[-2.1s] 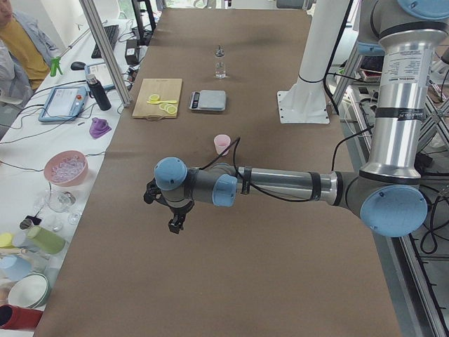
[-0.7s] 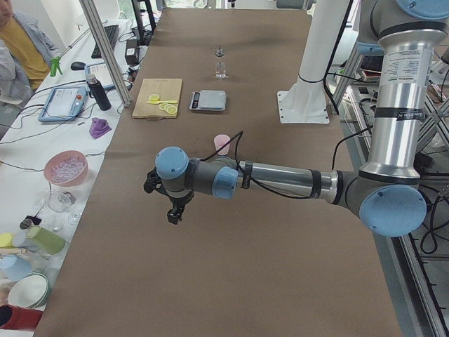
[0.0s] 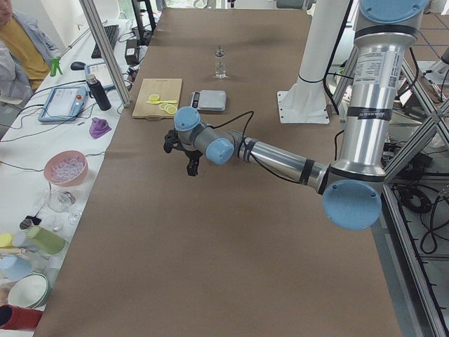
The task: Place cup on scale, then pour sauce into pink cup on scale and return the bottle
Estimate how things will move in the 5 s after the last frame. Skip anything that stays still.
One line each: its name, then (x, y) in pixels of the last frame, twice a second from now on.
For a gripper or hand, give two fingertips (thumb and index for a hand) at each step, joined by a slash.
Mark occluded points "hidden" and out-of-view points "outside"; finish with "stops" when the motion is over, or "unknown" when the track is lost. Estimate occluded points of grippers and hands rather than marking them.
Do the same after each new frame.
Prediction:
pink cup: hidden (222, 145) (222, 145) (221, 142) (220, 126) (219, 110) (215, 95) (214, 93) stops
robot's left gripper: (195, 174)/(201, 155) (207, 150)/(210, 133) (218, 153)/(221, 137) (222, 155)/(225, 142) (224, 149)/(225, 146) (220, 127)/(220, 127) (215, 98)/(215, 97) (211, 92)/(211, 91) (215, 93)/(215, 93) (212, 94)/(213, 89) (206, 98)/(207, 85)
robot's right gripper: (233, 6)/(230, 1) (233, 6)/(229, 1) (233, 6)/(229, 2) (233, 7)/(229, 2) (233, 7)/(229, 2) (231, 6)/(227, 2) (231, 7)/(226, 3) (231, 8)/(226, 4) (231, 8)/(226, 4) (229, 11)/(224, 8) (230, 19)/(222, 17)

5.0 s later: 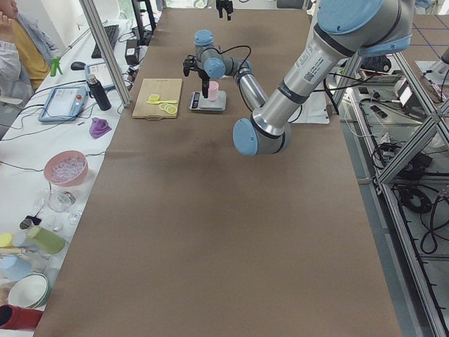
human hand on the left: (11, 21)/(5, 15) (12, 17)/(6, 12) (12, 17)/(5, 12) (11, 18)/(5, 13) (12, 19)/(5, 14) (13, 20)/(7, 15) (15, 21)/(9, 16) (16, 22)/(11, 17) (14, 22)/(11, 16) (12, 22)/(12, 15) (15, 30)/(17, 23)
robot's left gripper: (206, 98)/(208, 85) (202, 101)/(203, 87) (196, 106)/(197, 92) (194, 107)/(195, 92) (192, 107)/(193, 92) stops
robot's right gripper: (229, 19)/(222, 16) (232, 20)/(224, 20) (231, 23)/(222, 23) (227, 29)/(215, 29) (221, 32)/(208, 31) (218, 36)/(206, 34) (218, 39)/(206, 37) (220, 41)/(207, 39) (224, 46)/(211, 45) (227, 51)/(215, 51) (227, 55)/(215, 54)

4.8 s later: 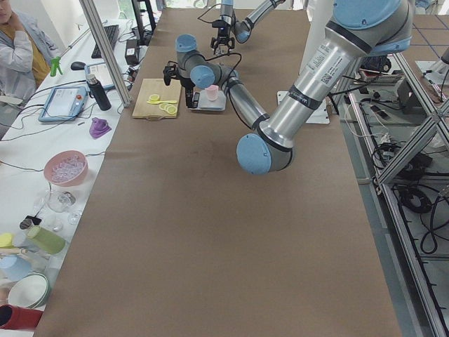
human hand on the left: (11, 22)/(13, 14) (24, 44)/(26, 41) (36, 66)/(39, 67) (46, 74)/(49, 78) (51, 64)/(54, 68) (57, 53)/(60, 57) (58, 51)/(61, 55) (59, 49)/(62, 54) (62, 40)/(65, 44) (70, 14)/(73, 18) (68, 10)/(72, 14)
robot's right gripper: (228, 54)/(215, 54) (228, 57)/(215, 56) (227, 58)/(215, 57) (227, 61)/(215, 59) (228, 63)/(216, 60) (228, 65)/(217, 63) (227, 65)/(216, 62) (225, 65)/(215, 62) (223, 65)/(215, 63) (219, 65)/(212, 62) (214, 66)/(207, 63)

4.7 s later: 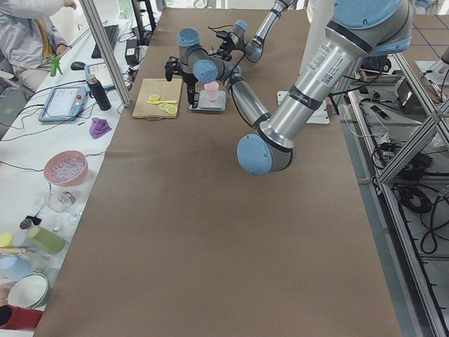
human hand on the left: (73, 4)/(76, 8) (66, 13)/(69, 18) (58, 23)/(63, 27) (53, 39)/(58, 43) (49, 57)/(53, 61) (47, 67)/(50, 71) (46, 68)/(50, 71) stops
human hand on the right: (58, 51)/(59, 55) (54, 52)/(56, 56) (51, 53)/(52, 58) (51, 53)/(52, 58) (51, 53)/(53, 58) (51, 53)/(53, 58) (50, 54)/(51, 59) (50, 55)/(51, 60) stops
robot's left gripper: (192, 104)/(192, 90) (191, 107)/(191, 92) (187, 112)/(188, 98) (184, 121)/(186, 106) (182, 130)/(185, 115) (182, 134)/(185, 119) stops
robot's right gripper: (217, 66)/(210, 63) (213, 65)/(206, 62) (212, 63)/(205, 58) (217, 63)/(210, 56) (224, 70)/(217, 63) (226, 72)/(219, 64) (224, 72)/(217, 64) (221, 71)/(215, 63) (220, 70)/(213, 62) stops

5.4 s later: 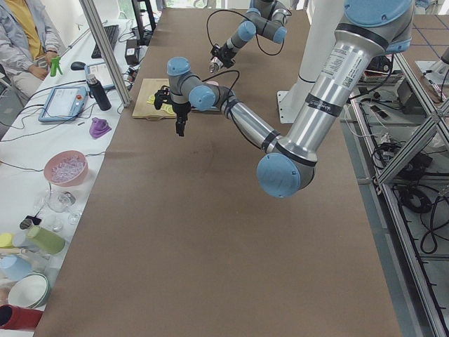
human hand on the left: (44, 69)/(48, 73) (44, 69)/(48, 73) (44, 69)/(48, 73) (43, 73)/(47, 76) (43, 75)/(46, 79) outside outside outside (37, 66)/(38, 69) (21, 39)/(20, 38) (7, 13)/(2, 8)

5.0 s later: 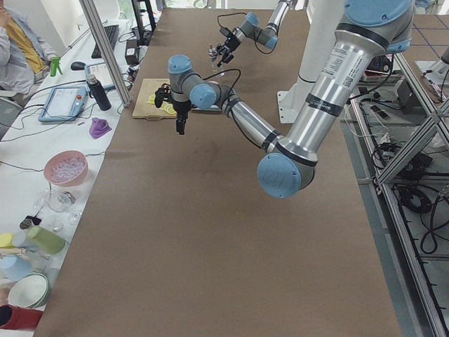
clear glass sauce bottle: (215, 59) (211, 56) (212, 53) (213, 52) (215, 51) stops
human hand on the left: (7, 13)/(2, 8) (9, 11)/(3, 5) (9, 13)/(3, 7) (13, 19)/(10, 15) (24, 30)/(25, 31) (34, 42)/(38, 47) (37, 56)/(40, 60) (39, 70)/(42, 74) (41, 80)/(44, 84) stops
robot's right gripper: (217, 65)/(212, 60) (212, 59)/(207, 54) (213, 53)/(208, 49) (215, 53)/(210, 49) (216, 51)/(211, 47) (218, 51)/(212, 47) (218, 51)/(213, 46) (222, 47)/(215, 42) (232, 35)/(224, 30) (221, 23)/(216, 18) (210, 12)/(208, 9)

